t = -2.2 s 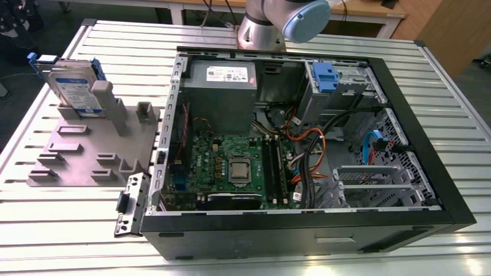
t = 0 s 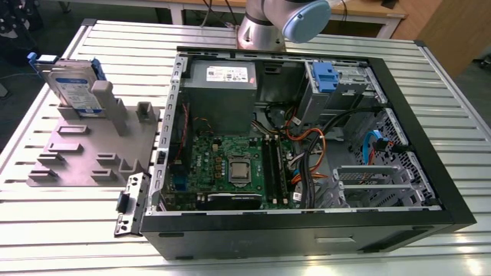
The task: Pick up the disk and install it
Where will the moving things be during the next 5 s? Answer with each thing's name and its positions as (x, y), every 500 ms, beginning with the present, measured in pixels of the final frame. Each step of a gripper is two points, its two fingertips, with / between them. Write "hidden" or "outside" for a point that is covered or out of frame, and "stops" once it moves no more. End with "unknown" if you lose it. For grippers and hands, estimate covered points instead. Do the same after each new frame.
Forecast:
gripper: (31, 47)/(31, 47) (33, 46)/(30, 49) (36, 47)/(30, 52) (41, 45)/(32, 54) (43, 45)/(32, 55) (43, 45)/(32, 55) (43, 45)/(32, 55) (43, 45)/(32, 55) (44, 46)/(34, 55) (44, 46)/(34, 56) (46, 48)/(36, 58)

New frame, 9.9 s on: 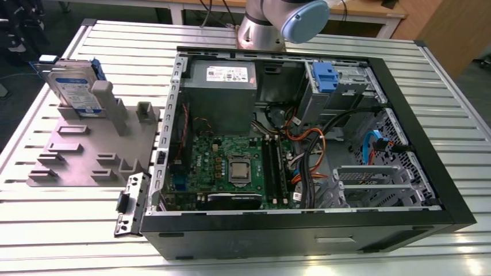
gripper: (48, 46)/(36, 61) (48, 46)/(36, 61) (48, 47)/(37, 62) (50, 47)/(37, 66) (53, 51)/(39, 70) (54, 53)/(41, 73) (54, 54)/(41, 73) (55, 54)/(42, 73) (58, 55)/(45, 73) (60, 58)/(46, 77) (61, 62)/(48, 81)

